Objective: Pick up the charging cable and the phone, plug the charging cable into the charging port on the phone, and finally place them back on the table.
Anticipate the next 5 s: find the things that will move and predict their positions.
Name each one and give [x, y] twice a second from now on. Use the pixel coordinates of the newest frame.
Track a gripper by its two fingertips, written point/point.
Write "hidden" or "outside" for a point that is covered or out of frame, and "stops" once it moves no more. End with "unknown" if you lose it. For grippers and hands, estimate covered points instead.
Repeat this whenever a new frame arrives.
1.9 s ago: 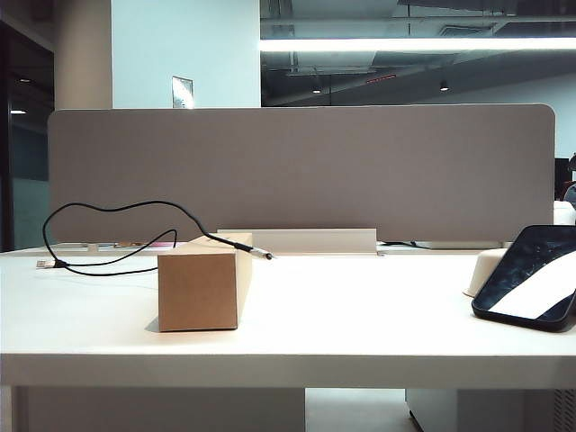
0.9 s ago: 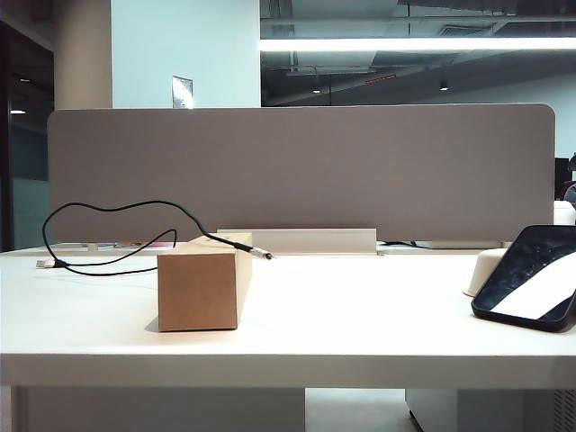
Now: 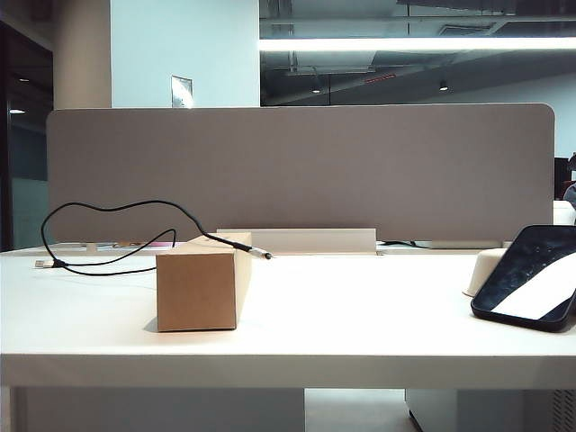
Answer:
black smartphone: [536, 277] [536, 277] [536, 277] [536, 277] [536, 277] [536, 277] [525, 263] [529, 201] [543, 127] [549, 104] [548, 103]
robot's left gripper: outside outside outside [113, 33]/[114, 33] [122, 73]/[122, 73] [121, 76]/[121, 76] [120, 77]/[121, 77] [176, 49]/[176, 48] [279, 138]/[284, 142] [279, 194]/[271, 212] [263, 241]/[250, 258]
robot's right gripper: outside outside outside outside [551, 273]/outside [520, 290]/[574, 325] [518, 292]/[526, 298] [517, 252]/[521, 254] [524, 145]/[527, 148] [533, 134]/[536, 137] [528, 134]/[531, 137]

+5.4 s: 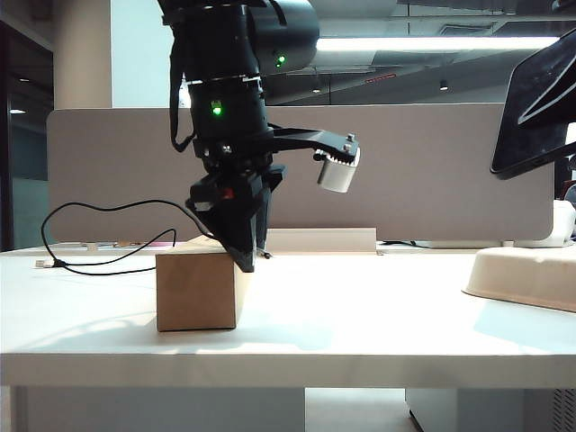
black smartphone: [546, 103] [546, 103] [543, 91] [526, 17] hidden hidden hidden hidden hidden hidden hidden
black charging cable: [135, 239] [142, 238] [157, 230] [203, 188] [203, 176] [208, 169] [217, 168] [223, 168] [224, 168] [227, 170] [228, 170]
robot's left gripper: [256, 251]/[245, 266] [253, 259]/[251, 262] [304, 224]/[304, 225] [415, 79]/[417, 77] outside outside outside outside outside outside outside
robot's right gripper: [528, 134]/[532, 137] [528, 134]/[532, 137] [529, 134]/[532, 137] [503, 39]/[505, 43] outside outside outside outside outside outside outside

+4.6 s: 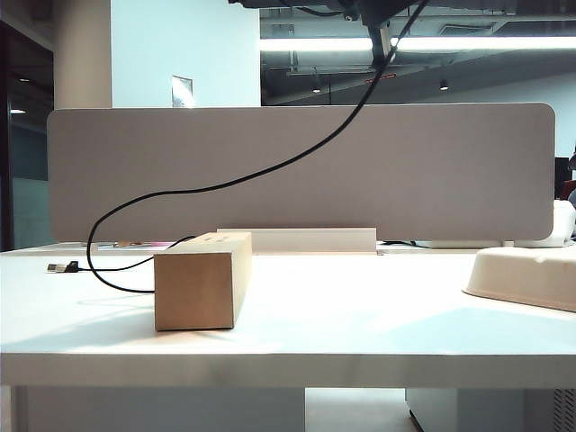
black smartphone: hidden hidden hidden hidden hidden hidden [542, 25] [556, 121] [561, 192] [558, 242] [555, 268]
black charging cable: [229, 171] [228, 170] [221, 167] [224, 167] [234, 171] [242, 175] [277, 198] [293, 241] [298, 265] [293, 272] [288, 277]
robot's left gripper: outside outside outside outside outside outside outside [340, 113]/[340, 113] [280, 100]/[281, 99] [273, 78]/[273, 77] [273, 78]/[273, 77]
robot's right gripper: outside outside outside outside outside outside [539, 37]/[540, 41] [551, 148]/[553, 152] [552, 236]/[555, 240] [544, 272]/[555, 284] [544, 278]/outside

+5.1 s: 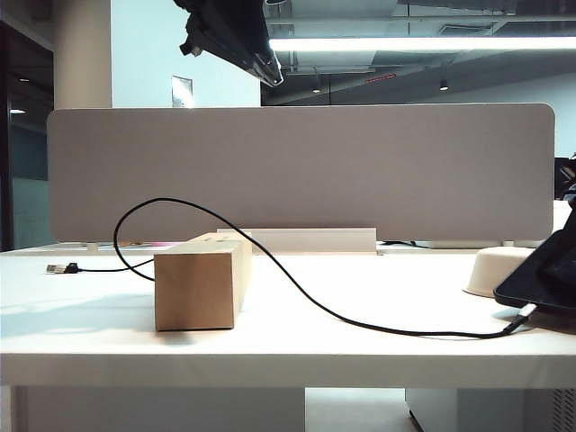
black smartphone: [554, 272] [568, 279] stops
black charging cable: [287, 278] [300, 279] stops
beige paper tray: [531, 278] [553, 277] stops
robot's left gripper: [273, 78]/[273, 77] [269, 68]/[270, 67] [268, 66]/[268, 65] [256, 50]/[257, 49] [216, 10]/[217, 9] outside [196, 5]/[196, 5] [193, 6]/[193, 5] [190, 6]/[190, 6] stops
robot's right gripper: [547, 281]/outside outside outside outside outside outside outside outside outside outside outside

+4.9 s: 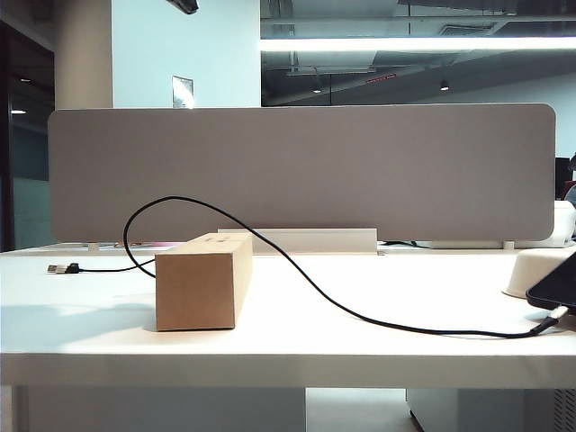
robot's left gripper: [187, 7]/[188, 6] [186, 7]/[187, 6] [186, 7]/[187, 6] [194, 6]/[194, 5] [193, 9]/[194, 8] outside outside outside outside outside outside

